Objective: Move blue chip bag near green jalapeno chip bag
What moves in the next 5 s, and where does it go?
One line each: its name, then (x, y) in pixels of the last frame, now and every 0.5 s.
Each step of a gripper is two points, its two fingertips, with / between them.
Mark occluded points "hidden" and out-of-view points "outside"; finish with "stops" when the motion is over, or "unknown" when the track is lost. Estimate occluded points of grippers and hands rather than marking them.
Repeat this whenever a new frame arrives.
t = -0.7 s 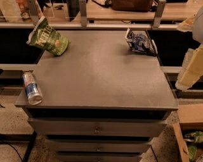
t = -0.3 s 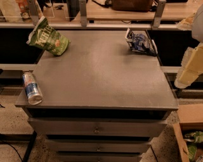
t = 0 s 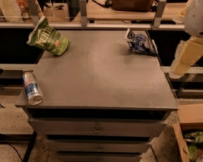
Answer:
blue chip bag: (141, 44) (141, 44) (141, 44) (141, 44) (141, 44) (140, 44) (139, 44) (136, 44) (129, 45) (118, 45) (101, 46)
robot gripper: (174, 77)/(173, 20) (159, 57)/(162, 11) (151, 48)/(155, 11) (146, 47)/(151, 16) (143, 50)/(148, 22) (140, 50)/(145, 28) (137, 51)/(141, 34) (133, 51)/(136, 39) (128, 48)/(129, 41) (119, 46)/(118, 41) (104, 47)/(103, 42)

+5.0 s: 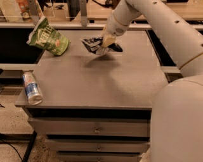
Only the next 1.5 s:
blue chip bag: (101, 46) (93, 47) (86, 48) (82, 47)
robot gripper: (104, 47)/(103, 42) (95, 48)/(95, 43) (89, 48)/(88, 43) (85, 47)/(84, 42)

